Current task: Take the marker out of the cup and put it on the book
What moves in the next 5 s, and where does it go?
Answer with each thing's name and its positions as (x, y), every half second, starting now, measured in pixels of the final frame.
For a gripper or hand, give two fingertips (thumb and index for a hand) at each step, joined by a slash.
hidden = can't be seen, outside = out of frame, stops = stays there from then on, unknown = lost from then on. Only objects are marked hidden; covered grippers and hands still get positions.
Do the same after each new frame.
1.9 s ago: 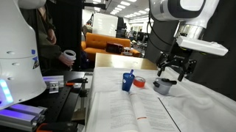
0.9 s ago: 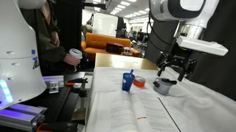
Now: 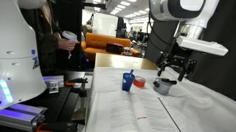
hand on the right: (70, 40)/(80, 42) (74, 46)/(82, 48) (79, 47)/(88, 49) (82, 45)/(90, 47) (83, 44)/(91, 46) (84, 45)/(92, 47) (84, 45)/(93, 47) (78, 47)/(85, 49) (76, 46)/(85, 49) (79, 45)/(88, 48) (78, 44)/(86, 47)
gripper: (179, 80)/(160, 76) (179, 80)/(160, 76) (176, 82)/(158, 77) (176, 82)/(158, 77) (176, 81)/(158, 77) (176, 81)/(158, 77) (177, 78)/(162, 76) (178, 75)/(164, 74) stops

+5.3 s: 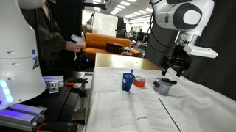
hand on the right: (76, 43)/(83, 46) (72, 43)/(77, 45) (77, 47)/(81, 50) (77, 46)/(82, 49) (76, 45)/(82, 48) (75, 42)/(82, 45) (75, 40)/(82, 42) (74, 45)/(82, 48) (74, 48)/(83, 51) (72, 40)/(81, 42) (72, 29)/(82, 31)
hand on the left: (59, 35)/(61, 40) (60, 35)/(61, 40) (59, 35)/(60, 40) (59, 35)/(60, 40) (59, 35)/(60, 40) (59, 35)/(60, 40) outside (59, 35)/(60, 40) (60, 36)/(61, 41) (60, 37)/(61, 42) (61, 40)/(59, 46)
gripper: (178, 76)/(164, 76) (178, 76)/(164, 76) (178, 76)/(164, 76) (178, 76)/(164, 76) (177, 75)/(164, 75) (177, 75)/(164, 75) (177, 75)/(164, 75) (176, 75)/(164, 75) (172, 76)/(160, 75) stops

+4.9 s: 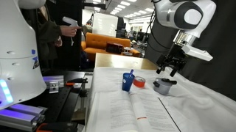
hand on the right: (71, 26)/(81, 27) (75, 38)/(84, 39) (79, 39)/(87, 41) (83, 40)/(91, 41) (83, 36)/(91, 37) (77, 36)/(85, 38) (63, 37)/(68, 40) (61, 32)/(66, 36) (64, 38)/(69, 41) (71, 42)/(76, 45) (73, 39)/(78, 41)
hand on the left: (61, 40)/(59, 46) outside outside outside outside (62, 41)/(61, 47) (59, 40)/(58, 46) (58, 31)/(59, 37) (59, 34)/(60, 40) (58, 33)/(59, 38) outside
gripper: (171, 76)/(159, 74) (171, 76)/(158, 74) (166, 76)/(154, 73) (165, 76)/(153, 71) (168, 74)/(156, 70) (171, 77)/(159, 74) (171, 77)/(159, 74) (171, 77)/(159, 74) (171, 77)/(159, 74) (169, 81)/(157, 77) (165, 82)/(154, 79)

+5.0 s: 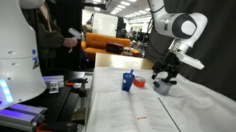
hand on the right: (73, 39)/(78, 41) (65, 39)/(70, 42) (64, 43)/(70, 46) (67, 45)/(72, 48) (65, 43)/(70, 46) (62, 40)/(67, 43) (60, 45)/(64, 49) (58, 49)/(62, 52) (58, 45)/(63, 49) (57, 47)/(61, 50) (59, 49)/(64, 52)
hand on the left: outside (58, 34)/(58, 40) (58, 35)/(59, 42) (58, 36)/(59, 43) (57, 36)/(59, 42) (57, 34)/(58, 40) (57, 36)/(54, 41) (56, 37)/(51, 42) (55, 36)/(51, 42) (55, 36)/(51, 42) (56, 38)/(53, 44)
gripper: (165, 82)/(154, 79) (168, 76)/(157, 74) (165, 75)/(154, 73) (159, 80)/(148, 77) (157, 75)/(147, 74) (166, 71)/(156, 71) (154, 68)/(145, 68) (145, 69)/(136, 68) (145, 70)/(137, 69) (143, 65)/(135, 64) (141, 64)/(133, 63)

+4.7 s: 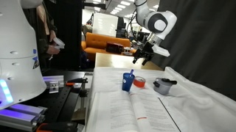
hand on the right: (56, 47)/(60, 50) (61, 50)/(65, 53) (65, 51)/(69, 55) (62, 51)/(67, 55) (59, 52)/(64, 55) (58, 52)/(63, 56) (59, 53)/(64, 56) (62, 53)/(66, 57) (65, 53)/(69, 56) (65, 52)/(72, 56) (64, 51)/(69, 54)
hand on the left: (55, 36)/(51, 42) (56, 39)/(54, 46) (56, 40)/(55, 46) (56, 40)/(55, 47) (56, 40)/(53, 47) (56, 41)/(52, 48) (56, 41)/(53, 48) (56, 41)/(54, 48) stops
gripper: (143, 65)/(134, 64) (141, 65)/(132, 63) (139, 71)/(131, 69) (140, 71)/(132, 70) (139, 70)/(131, 69) (138, 70)/(130, 69) (137, 70)/(129, 69) (136, 71)/(128, 69) (136, 73)/(128, 71) (138, 73)/(130, 71) (138, 73)/(130, 71)

